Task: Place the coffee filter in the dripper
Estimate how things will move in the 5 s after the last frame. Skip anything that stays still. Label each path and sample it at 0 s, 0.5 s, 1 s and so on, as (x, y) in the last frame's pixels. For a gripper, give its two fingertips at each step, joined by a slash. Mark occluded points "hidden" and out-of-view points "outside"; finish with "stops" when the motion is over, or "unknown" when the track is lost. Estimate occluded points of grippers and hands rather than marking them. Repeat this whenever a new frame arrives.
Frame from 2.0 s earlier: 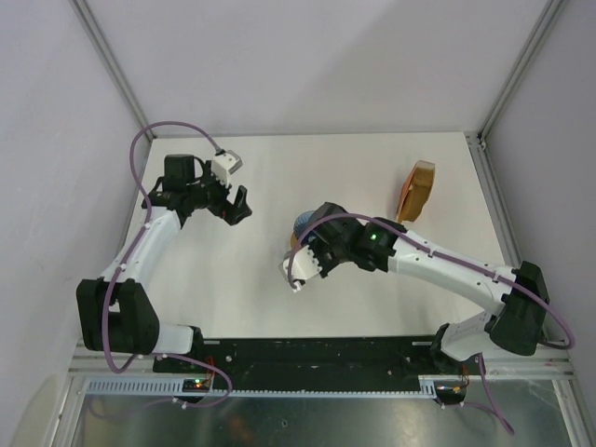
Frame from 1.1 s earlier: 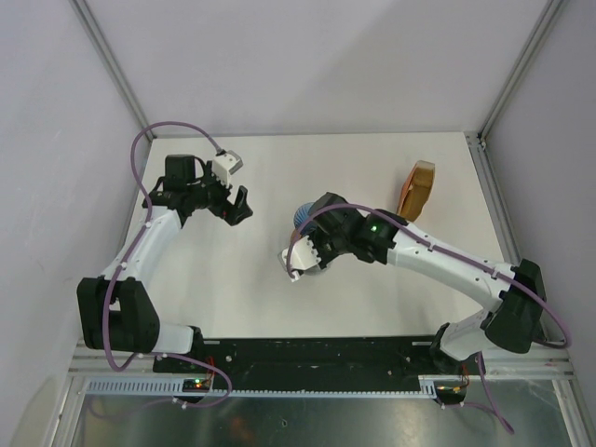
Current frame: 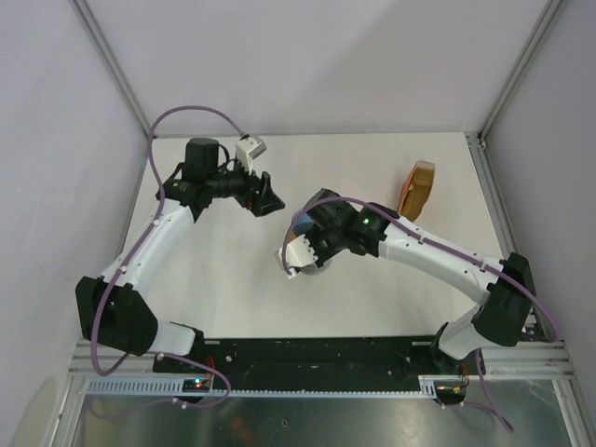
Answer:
robot's left gripper: (267, 188)/(284, 205) (290, 200)/(306, 210) (298, 211)/(304, 215) (304, 213)/(304, 213) stops
robot's right gripper: (318, 239)/(318, 239) (319, 239)/(319, 239) (319, 239)/(319, 239) (318, 239)/(318, 238) (321, 246)/(313, 228) (326, 184)/(351, 160) (322, 206)/(346, 200) (322, 218)/(325, 217) (323, 217)/(323, 217) stops

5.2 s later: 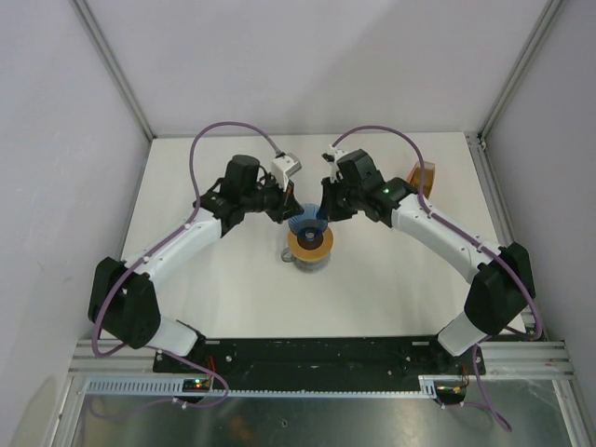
robot's left gripper: (303, 213)/(303, 213) (304, 213)/(304, 213) (304, 215)/(304, 215) (305, 215)/(305, 215) (307, 214)/(307, 214) (311, 213)/(311, 213) (311, 213)/(311, 213) (314, 212)/(314, 212) (314, 210)/(314, 210) (316, 215)/(316, 215) (307, 221)/(311, 225)
robot's right gripper: (320, 217)/(320, 217) (321, 218)/(321, 218) (320, 218)/(320, 218) (321, 220)/(321, 220) (322, 219)/(322, 219) (324, 220)/(324, 220) (324, 220)/(324, 220) (326, 218)/(326, 218) (327, 216)/(327, 216) (323, 222)/(339, 220) (331, 205)/(350, 203)

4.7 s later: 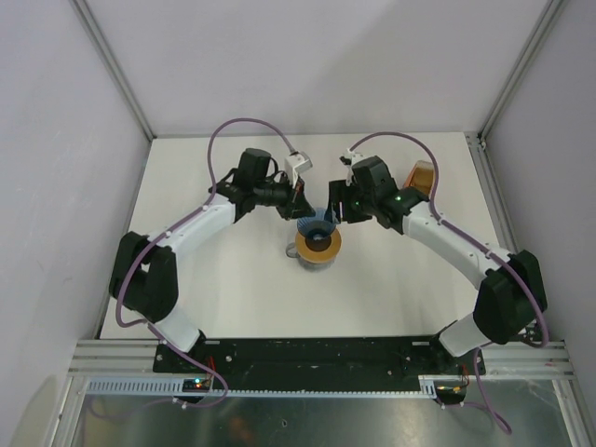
brown paper coffee filter: (419, 190) (419, 190) (419, 190) (419, 190) (419, 190) (419, 190) (419, 188) (419, 185) (372, 179) (325, 183) (313, 187)
blue ribbed dripper: (317, 226) (303, 224) (308, 222) stops
robot's left gripper: (314, 215)/(315, 216) (302, 227)/(306, 231) (303, 217)/(310, 223) (293, 201)/(305, 211) (274, 188)/(288, 199) (273, 189)/(288, 200) (274, 190)/(289, 201) (274, 190)/(289, 201) (279, 175)/(296, 191) (301, 163)/(323, 190) (294, 163)/(308, 176)
robot's right gripper: (327, 216)/(345, 214) (337, 201)/(355, 198) (330, 204)/(348, 201) (398, 188)/(414, 191) (415, 210)/(429, 214) (409, 206)/(417, 208) (410, 207)/(410, 207) (421, 194)/(421, 194) (389, 189)/(389, 189) (327, 191)/(327, 191) (317, 186)/(317, 186)

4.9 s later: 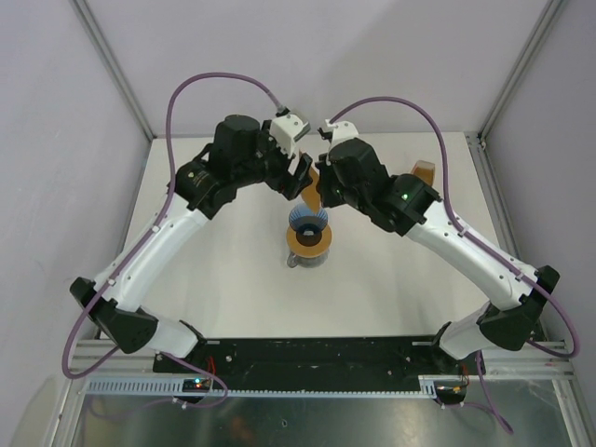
brown paper coffee filter: (313, 189) (312, 183) (304, 193) (306, 198) (314, 195) (322, 185) (316, 196) (308, 208) (304, 209) stops
robot's left gripper: (290, 158)/(312, 180) (296, 172)/(296, 172) (298, 181)/(298, 181) (301, 186)/(301, 186) (301, 188)/(301, 189) (276, 158)/(302, 184) (250, 143)/(280, 167) (260, 166)/(285, 188) (276, 191)/(293, 206) (287, 202)/(288, 202) (290, 207)/(290, 207)
robot's right gripper: (319, 186)/(319, 186) (337, 180)/(337, 180) (313, 188)/(331, 181) (312, 183)/(331, 172) (329, 182)/(329, 182) (333, 177)/(333, 177) (323, 201)/(323, 201) (315, 212)/(315, 212) (313, 214)/(313, 214) (311, 213)/(315, 211) (319, 209)/(326, 205)

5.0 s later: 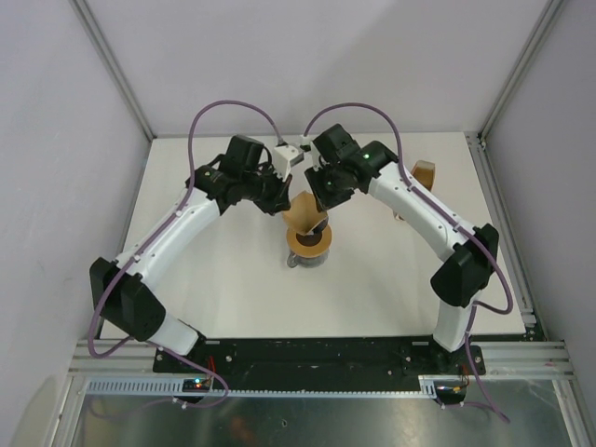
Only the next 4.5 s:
robot's left gripper: (290, 207)/(290, 207) (291, 212)/(291, 212) (291, 214)/(291, 214) (291, 214)/(291, 214) (286, 206)/(296, 215) (271, 175)/(293, 192) (212, 175)/(243, 181) (199, 211)/(229, 212) (189, 202)/(220, 200) (189, 201)/(220, 198)
robot's right gripper: (320, 209)/(327, 205) (329, 210)/(329, 210) (323, 211)/(332, 207) (325, 218)/(335, 213) (320, 215)/(331, 210) (322, 194)/(348, 183) (406, 180)/(441, 183) (441, 205)/(474, 217) (440, 217)/(472, 229) (443, 212)/(475, 225)

